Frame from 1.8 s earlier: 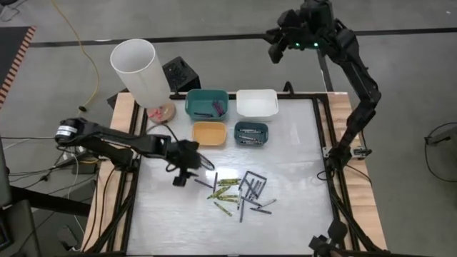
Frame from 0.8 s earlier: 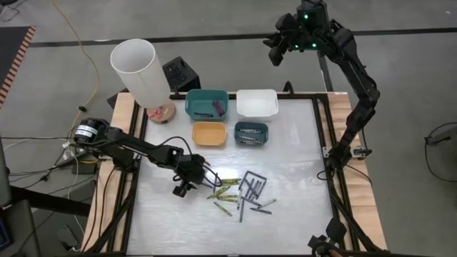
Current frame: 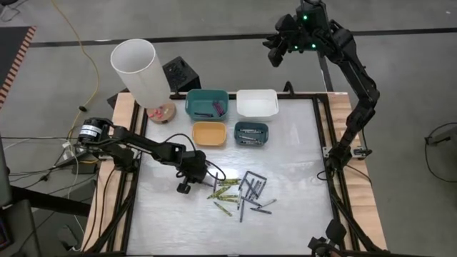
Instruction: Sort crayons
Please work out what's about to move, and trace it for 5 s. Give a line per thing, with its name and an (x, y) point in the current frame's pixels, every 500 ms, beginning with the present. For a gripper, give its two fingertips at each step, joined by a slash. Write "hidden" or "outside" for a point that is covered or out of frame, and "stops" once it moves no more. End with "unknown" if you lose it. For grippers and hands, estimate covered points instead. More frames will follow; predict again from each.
purple crayon: (204, 183) (201, 176) hidden (196, 90) (195, 88) (194, 87) (193, 86) (193, 86) (186, 82) (192, 86) (204, 100)
robot's left gripper: (197, 183)/(197, 184) (199, 174)/(199, 174) (206, 126)/(206, 126) (196, 92)/(196, 92) (194, 89)/(194, 89) (194, 89)/(194, 89) (194, 89)/(194, 89) (195, 90)/(195, 90) (195, 90)/(195, 90) (196, 103)/(199, 106) (194, 111)/(198, 114)
robot's right gripper: (261, 46)/(264, 41) (258, 49)/(261, 44) (250, 55)/(252, 50) (217, 76)/(217, 71) (203, 84)/(202, 78) (196, 90)/(195, 81) (192, 93)/(191, 81) (190, 88)/(190, 81) (191, 81)/(191, 81) (200, 77)/(200, 77) (200, 96)/(200, 96)

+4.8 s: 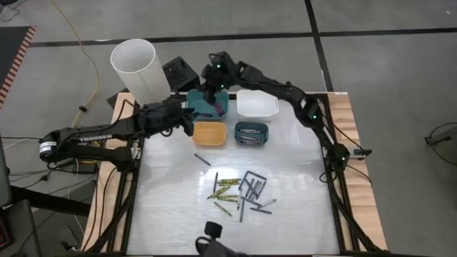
purple crayon: (203, 93) (206, 111) stops
robot's left gripper: (195, 110)/(198, 113) (193, 110)/(197, 113) (192, 112)/(196, 115) (200, 138)/(202, 144) (205, 147)/(208, 153) (215, 164)/(221, 168) (213, 177)/(219, 181) (213, 175)/(218, 177) (215, 175)/(217, 176) (227, 171)/(227, 171) (242, 135)/(242, 136)
robot's right gripper: (199, 89)/(199, 89) (205, 102)/(205, 102) (207, 104)/(209, 101) (227, 60)/(229, 56) (271, 34)/(275, 29) (297, 46)/(301, 41) (311, 58)/(315, 53) (318, 67)/(321, 62) (322, 69)/(326, 64) (323, 74)/(326, 68) (321, 87)/(322, 81)

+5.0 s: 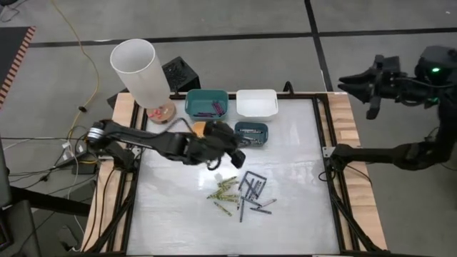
purple crayon: hidden (251, 116) (240, 101) (216, 93) (216, 94) (216, 92) (220, 86) (217, 100) (213, 109) (210, 111) (208, 111)
robot's left gripper: (242, 135)/(242, 136) (251, 114)/(251, 114) (242, 95)/(242, 95) (216, 87)/(216, 87) (216, 88)/(216, 88) (215, 86)/(215, 86) (210, 86)/(213, 92) (197, 91)/(204, 97) (194, 93)/(200, 98) (192, 97)/(198, 103) (204, 115)/(207, 124)
robot's right gripper: (321, 87)/(322, 81) (283, 101)/(281, 96) (252, 104)/(252, 98) (226, 102)/(228, 91) (209, 103)/(210, 92) (208, 94)/(209, 94) (215, 90)/(215, 90) (215, 97)/(215, 97) (214, 104)/(215, 104) (214, 105)/(216, 102) (236, 62)/(239, 57)

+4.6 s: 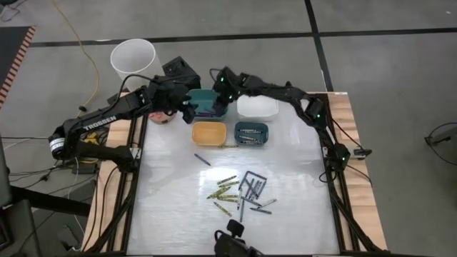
yellow crayon: (228, 146) hidden hidden hidden hidden hidden hidden hidden hidden hidden (224, 172)
robot's left gripper: (191, 99)/(198, 105) (209, 120)/(212, 129) (229, 143)/(230, 146) (233, 148)/(233, 148) (230, 143)/(230, 143) (231, 146)/(231, 146) (232, 155)/(232, 155) (229, 142)/(229, 142) (229, 146)/(229, 146) (230, 163)/(230, 163) (236, 151)/(236, 151)
robot's right gripper: (215, 103)/(218, 99) (244, 53)/(248, 48) (274, 49)/(279, 45) (282, 60)/(286, 55) (278, 63)/(282, 58) (277, 65)/(280, 60) (277, 65)/(281, 60) (277, 65)/(281, 60) (277, 65)/(281, 60) (277, 66)/(281, 61) (280, 94)/(282, 88)

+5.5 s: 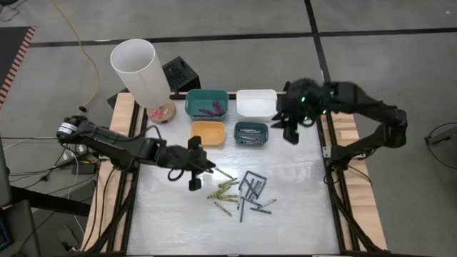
gray-violet crayon: hidden hidden hidden hidden hidden (213, 154) (215, 137) (219, 111) (218, 106) (220, 106) (223, 107)
robot's left gripper: (216, 164)/(216, 164) (207, 164)/(207, 170) (202, 159)/(200, 167) (203, 158)/(200, 165) (201, 164)/(200, 166) (209, 163)/(209, 164) (218, 140)/(218, 140) (218, 111)/(219, 112) (218, 106)/(218, 107) (218, 105)/(218, 106) (224, 106)/(224, 106)
robot's right gripper: (271, 126)/(272, 120) (272, 141)/(273, 135) (268, 136)/(269, 131) (268, 132)/(270, 127) (269, 128)/(271, 123) (263, 123)/(265, 118) (261, 121)/(263, 115) (242, 116)/(243, 110) (221, 123)/(223, 111) (218, 118)/(220, 105) (219, 117)/(221, 105)

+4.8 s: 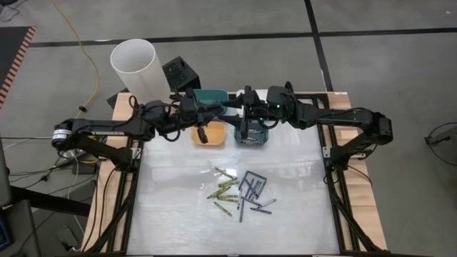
gray-violet crayon: (222, 107) (224, 107) (224, 107) (224, 106) (218, 104) (211, 124) (209, 131) (208, 135) stops
robot's left gripper: (222, 107)/(222, 107) (225, 107)/(225, 107) (225, 108)/(225, 108) (224, 110)/(226, 115) (200, 108)/(204, 115) (190, 108)/(195, 114) (187, 108)/(192, 114) (187, 108)/(192, 114) (185, 109)/(190, 115) (187, 111)/(191, 117) (188, 114)/(192, 120)
robot's right gripper: (218, 117)/(221, 104) (219, 116)/(221, 106) (221, 111)/(221, 111) (223, 110)/(223, 110) (220, 110)/(220, 110) (210, 127)/(210, 127) (210, 138)/(210, 138) (213, 139)/(213, 136) (224, 118)/(224, 114) (278, 132)/(279, 129) (270, 160)/(271, 156)

